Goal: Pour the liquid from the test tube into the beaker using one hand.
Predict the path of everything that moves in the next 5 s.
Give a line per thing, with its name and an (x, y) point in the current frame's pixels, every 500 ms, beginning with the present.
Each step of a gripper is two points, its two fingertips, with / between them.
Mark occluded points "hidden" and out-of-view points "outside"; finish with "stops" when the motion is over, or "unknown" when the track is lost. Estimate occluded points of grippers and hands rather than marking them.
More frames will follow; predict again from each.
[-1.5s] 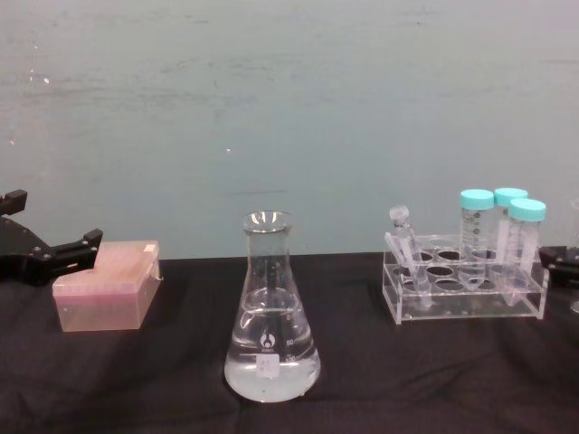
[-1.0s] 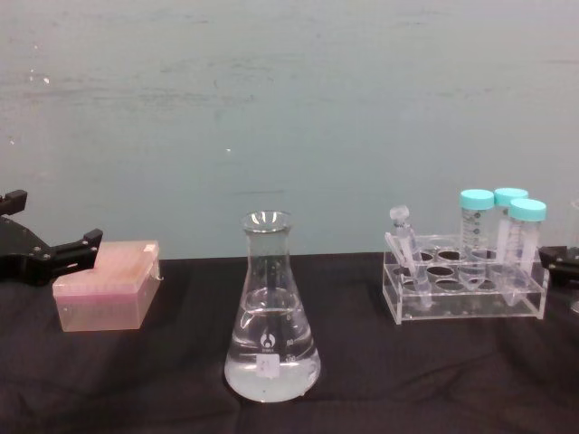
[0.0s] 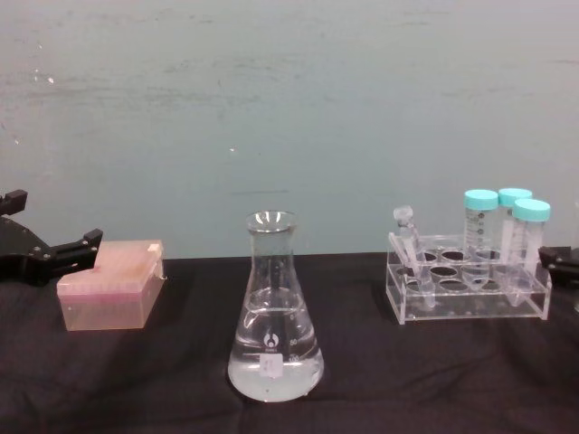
right gripper: (542, 256)/(577, 217) (502, 237)/(548, 196) (463, 219)/(517, 174) (427, 222)/(478, 178) (415, 226)/(463, 187) (409, 229)/(452, 188) (394, 236)/(435, 195) (385, 242)/(424, 201) (380, 248)/(419, 209) (379, 251)/(416, 212) (380, 249)/(415, 212)

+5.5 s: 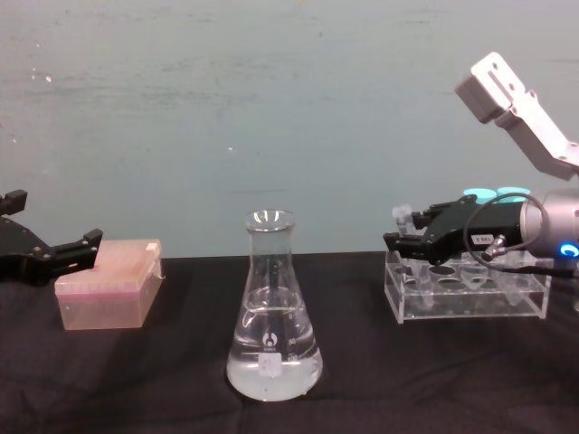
clear uncapped test tube: (414, 258) (418, 255) (415, 246) (411, 203) (410, 159) (403, 164) (376, 163) (351, 161) (333, 169) (330, 170) (324, 174)
right gripper: (388, 241)/(414, 220) (394, 237)/(413, 223) (391, 228)/(411, 215) (386, 185)/(407, 174) (385, 142)/(406, 130) (373, 151)/(395, 135) (346, 152)/(368, 135) (317, 152)/(339, 132) (298, 166)/(317, 143) (294, 174)/(310, 148) (288, 184)/(299, 156)

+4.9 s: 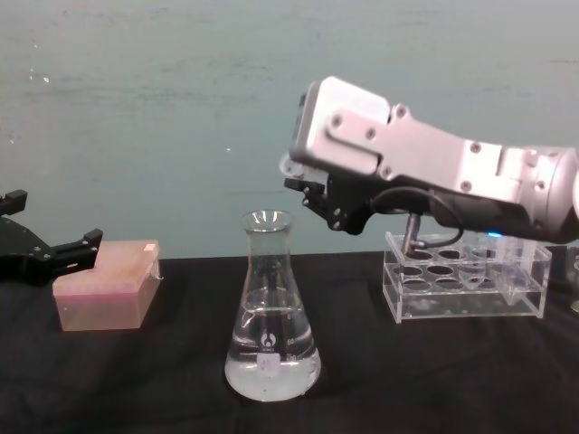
clear uncapped test tube: (324, 174) (323, 175) (322, 176) (322, 176) (323, 180) (323, 180) (323, 177) (323, 173) (323, 170) (323, 168) (376, 154)
right gripper: (288, 183)/(300, 156) (287, 188)/(295, 159) (286, 194)/(290, 163) (288, 197)/(289, 165) (291, 201)/(289, 170) (293, 201)/(287, 170) (293, 198)/(287, 167) (294, 193)/(287, 164) (295, 190)/(285, 161) (294, 188)/(285, 159) (341, 158)/(356, 135)

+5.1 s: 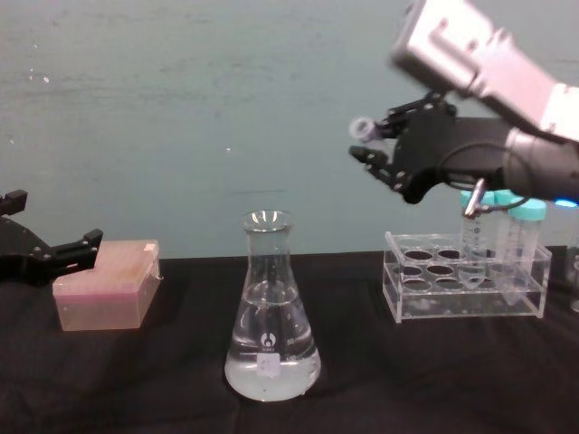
clear uncapped test tube: (389, 151) (427, 158) (427, 174) (425, 188) (419, 203) (419, 219) (420, 227) (418, 249) (415, 256) stops
right gripper: (353, 151)/(374, 129) (401, 139)/(422, 127) (406, 150)/(425, 143) (404, 165)/(424, 155) (397, 182)/(417, 171) (397, 198)/(417, 187) (397, 206)/(417, 196) (391, 209)/(421, 192) (382, 215)/(423, 189) stops

